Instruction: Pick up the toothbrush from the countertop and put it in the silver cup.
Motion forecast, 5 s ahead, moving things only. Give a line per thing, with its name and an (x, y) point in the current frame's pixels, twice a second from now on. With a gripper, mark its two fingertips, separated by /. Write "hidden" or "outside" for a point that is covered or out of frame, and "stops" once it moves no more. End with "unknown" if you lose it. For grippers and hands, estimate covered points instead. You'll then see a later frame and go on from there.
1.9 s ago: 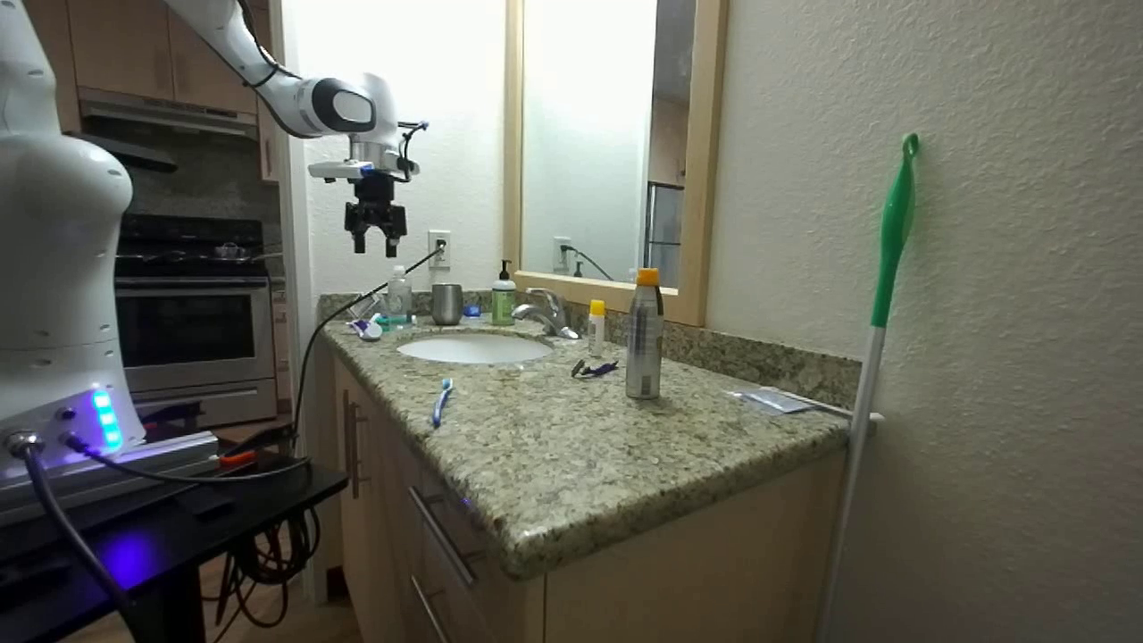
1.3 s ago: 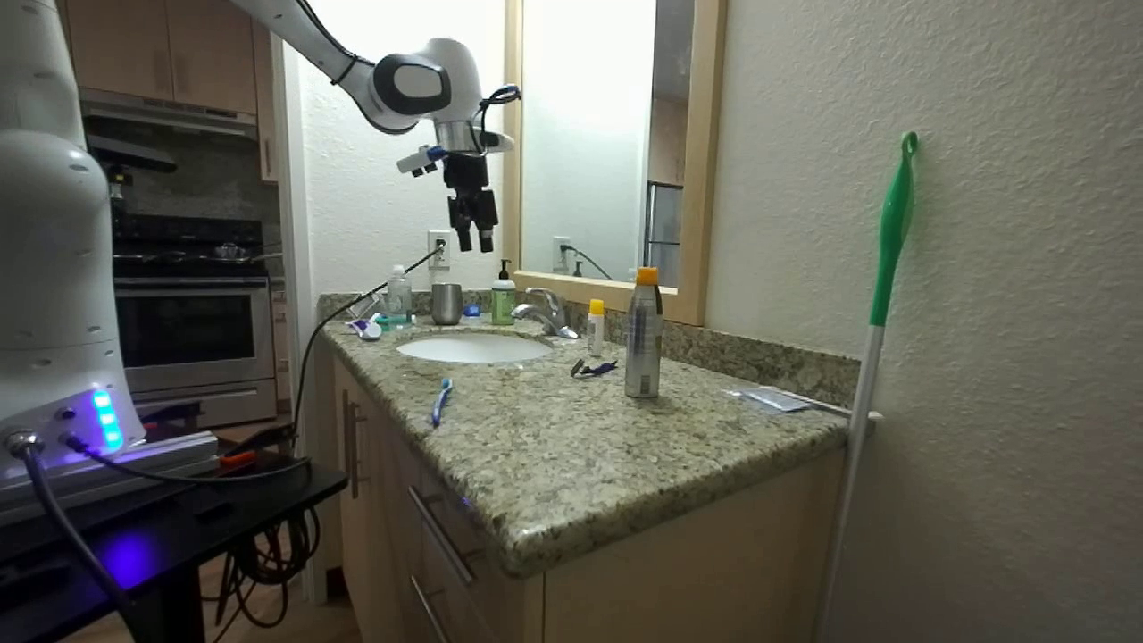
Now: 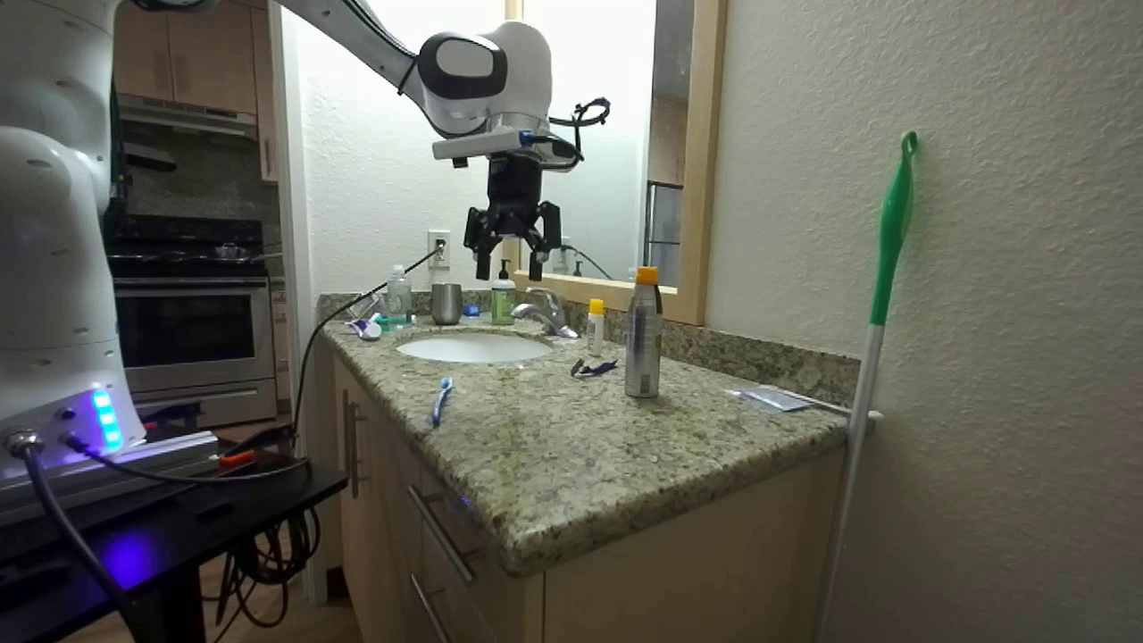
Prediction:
blue and white toothbrush: (441, 402) (441, 402) (441, 402) (441, 402) (441, 402) (441, 402) (441, 402) (441, 402) (438, 397) (425, 380) (411, 356)
gripper: (534, 281)/(485, 281) (530, 299)/(476, 296) (469, 373)/(402, 360) (437, 395)/(368, 385) (477, 371)/(421, 369) (476, 383)/(421, 379) (476, 389)/(421, 385) (472, 393)/(423, 389) (467, 392)/(446, 391) (459, 392)/(455, 392) (433, 341)/(429, 340)

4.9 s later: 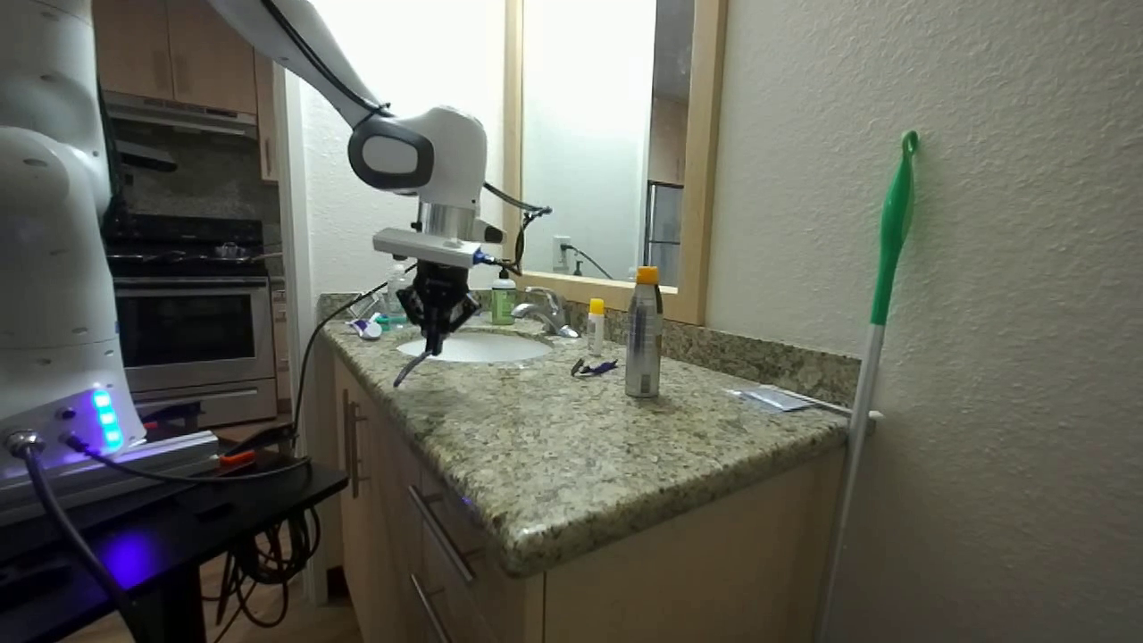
blue and white toothbrush: (414, 364) (391, 302) (367, 239) (352, 191) (357, 167) (386, 171) (413, 195) (438, 219) (442, 234) (448, 245) (448, 255)
gripper: (436, 356)/(432, 356) (393, 234)/(390, 233) (387, 216)/(384, 215) (369, 169)/(367, 168) (369, 143)/(366, 142) (399, 145)/(397, 144) (416, 161)/(414, 160) (438, 188)/(435, 188) (438, 200)/(436, 200) (457, 216)/(454, 216) (454, 228)/(452, 228)

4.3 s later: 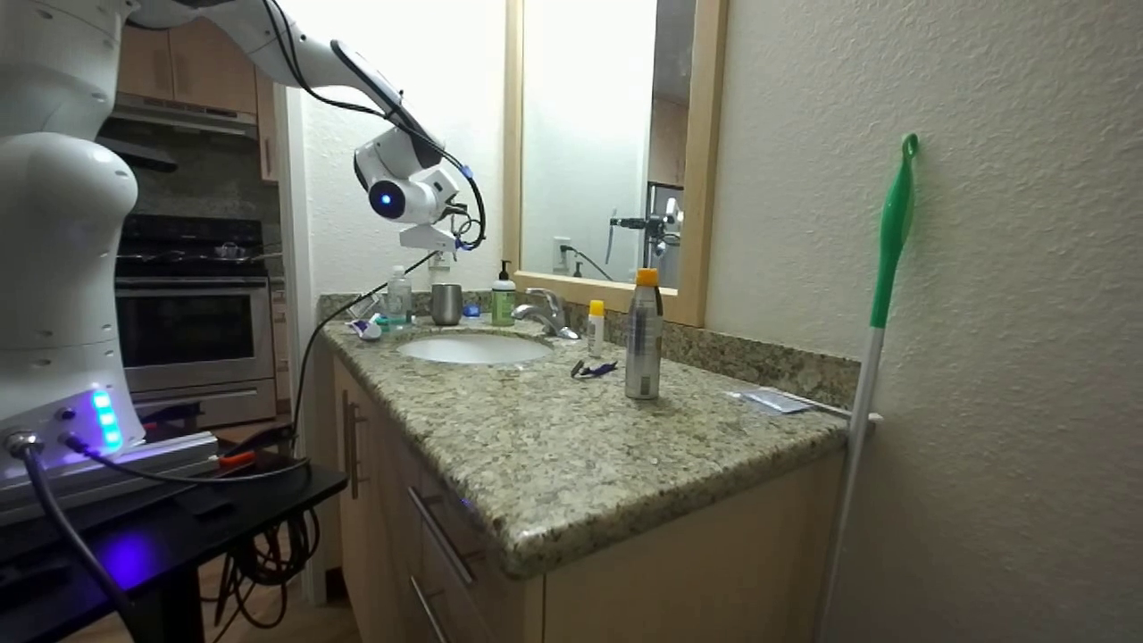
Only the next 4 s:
blue and white toothbrush: (448, 241) (448, 250) (448, 256) (447, 255) (446, 261) (446, 266) (446, 271) (446, 273) (448, 281)
gripper: (454, 213)/(451, 213) (455, 220)/(453, 220) (453, 230)/(451, 230) (448, 226)/(445, 226) (448, 230)/(446, 230) (447, 237)/(445, 237) (452, 243)/(450, 243) (449, 245)/(446, 244) (458, 245)/(438, 241)

